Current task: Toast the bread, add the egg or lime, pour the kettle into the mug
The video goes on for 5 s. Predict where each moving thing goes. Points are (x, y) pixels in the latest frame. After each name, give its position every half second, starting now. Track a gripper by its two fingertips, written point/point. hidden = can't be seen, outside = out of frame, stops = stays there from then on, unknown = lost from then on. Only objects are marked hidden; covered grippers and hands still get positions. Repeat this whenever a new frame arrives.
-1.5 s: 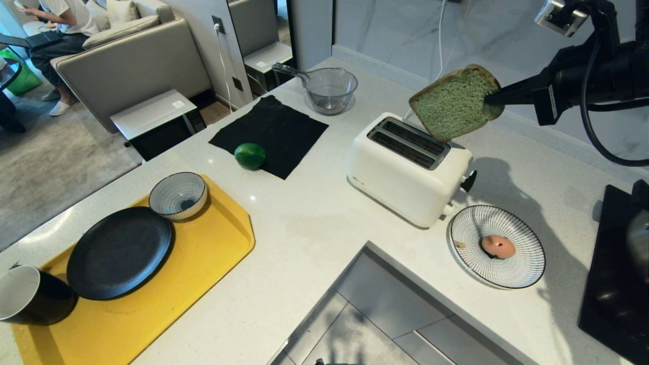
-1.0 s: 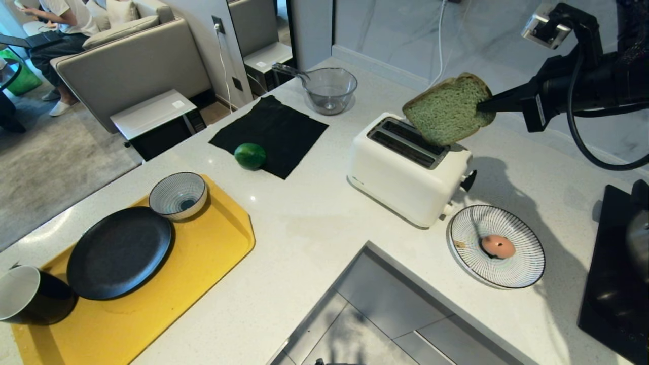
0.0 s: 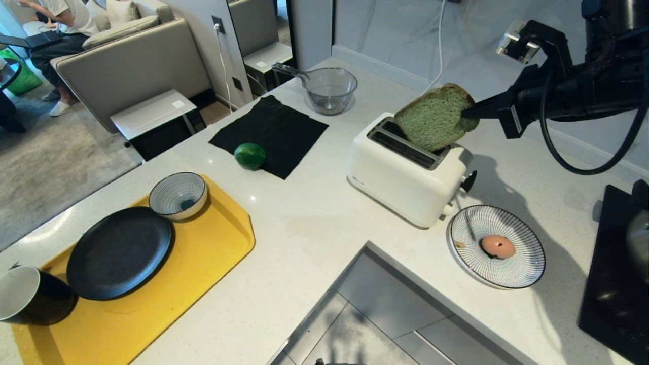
green bread slice: (437, 119) (437, 121) (436, 123) (436, 124) (434, 125) (430, 128) (415, 130) stops
robot's right gripper: (464, 110)/(465, 109) (460, 111)/(461, 110) (465, 117)/(466, 115) (465, 118)/(465, 117) (462, 120)/(463, 119) (457, 122)/(458, 121) (453, 130)/(460, 117) (446, 133)/(463, 104) (462, 114)/(490, 86) (508, 99)/(532, 95) (525, 140)/(525, 140)

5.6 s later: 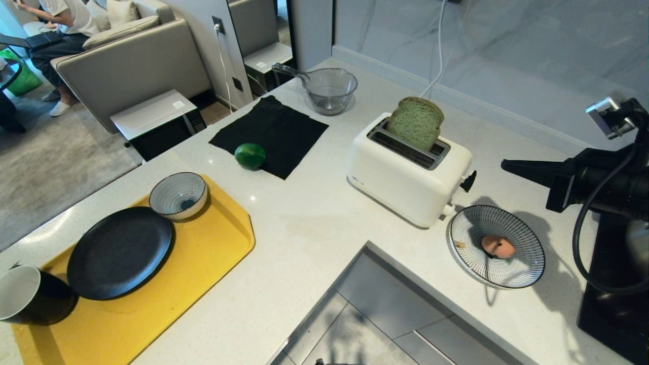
green bread slice: (413, 131) (413, 131) (413, 131) (413, 131) (411, 137) (409, 143) stops
black toaster lever: (469, 181) (469, 181) (469, 181) (468, 182) (464, 187) (459, 192) (457, 195) stops
robot's right gripper: (503, 163)/(504, 162) (489, 174)/(489, 174) (474, 179)/(475, 178) (466, 179)/(466, 179) (460, 185)/(460, 185) (456, 192)/(456, 192) (452, 194)/(452, 194) stops

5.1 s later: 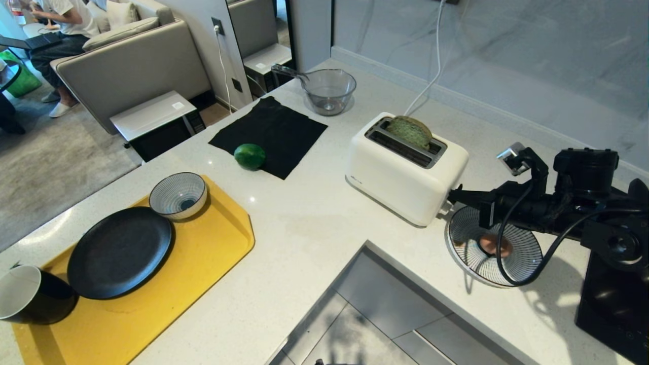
green bread slice: (407, 147) (407, 147) (407, 147) (406, 147) (406, 143) (408, 134) stops
black toaster lever: (455, 196) (454, 196) (454, 196) (454, 195) (456, 189) (462, 181) stops
robot's right gripper: (450, 194)/(451, 194) (450, 194)/(450, 193) (450, 193)/(450, 193) (450, 193)/(451, 193) (452, 186)/(453, 186) (462, 174)/(462, 173) (487, 160)/(488, 160) (516, 134)/(516, 133) (513, 126)/(518, 124) (489, 120)/(515, 112) (468, 109)/(500, 100)

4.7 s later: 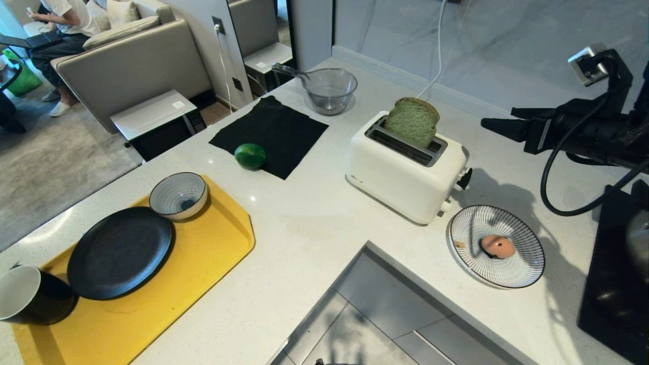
green bread slice: (410, 130) (410, 130) (410, 130) (410, 130) (410, 130) (410, 130) (415, 121) (431, 108) (466, 56) (525, 41) (587, 31)
robot's right gripper: (482, 119)/(511, 110) (455, 108)/(484, 97) (439, 113)/(465, 101) (423, 115)/(450, 102) (413, 115)/(440, 103) (419, 116)/(430, 111) (428, 107)/(429, 106) (451, 87)/(452, 87) (488, 30)/(489, 30) outside outside

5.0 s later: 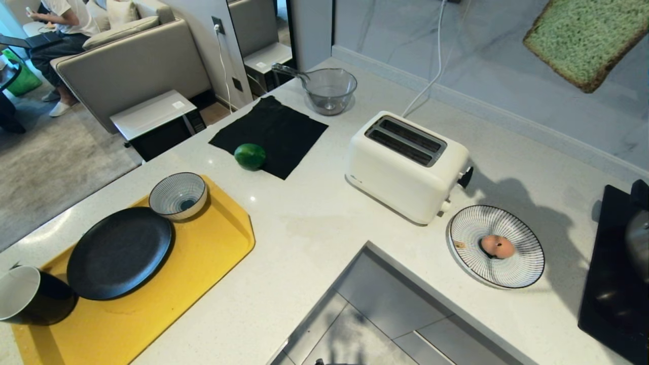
green bread slice: (587, 31) (607, 25) (616, 25) (607, 32) (601, 37) (578, 46) (514, 61) (438, 119) (362, 176) (319, 191) (314, 177)
black toaster lever: (464, 178) (466, 178) (485, 183) (561, 208) hidden hidden hidden hidden hidden hidden hidden
robot's right gripper: outside outside outside outside outside outside (549, 17)/(551, 17) (436, 111)/(437, 110) (373, 147)/(374, 147) (324, 167)/(325, 167) (319, 153)/(321, 153)

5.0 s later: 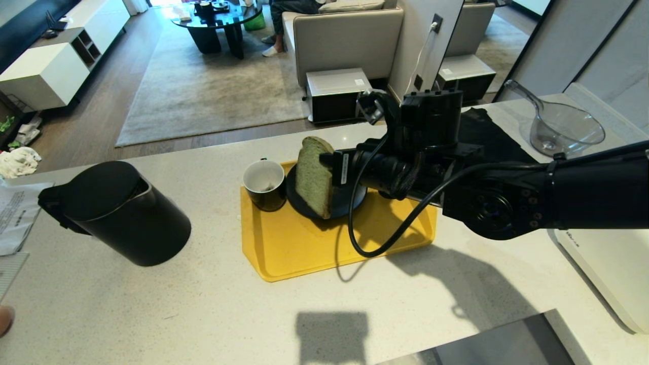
green bread slice: (314, 177) (319, 181) (324, 184) (328, 187) (315, 195) (316, 196) (318, 198) (330, 202) (338, 203) (336, 203) (333, 203)
robot's right gripper: (319, 153)/(321, 153) (343, 151)/(344, 151) (354, 162)/(355, 162) (336, 164)/(338, 164) (323, 170)/(325, 171) (317, 174)/(319, 175) (326, 180)/(328, 180) (348, 191)/(349, 191) (356, 193)/(357, 193) (352, 192)/(353, 192) (340, 189)/(360, 196)

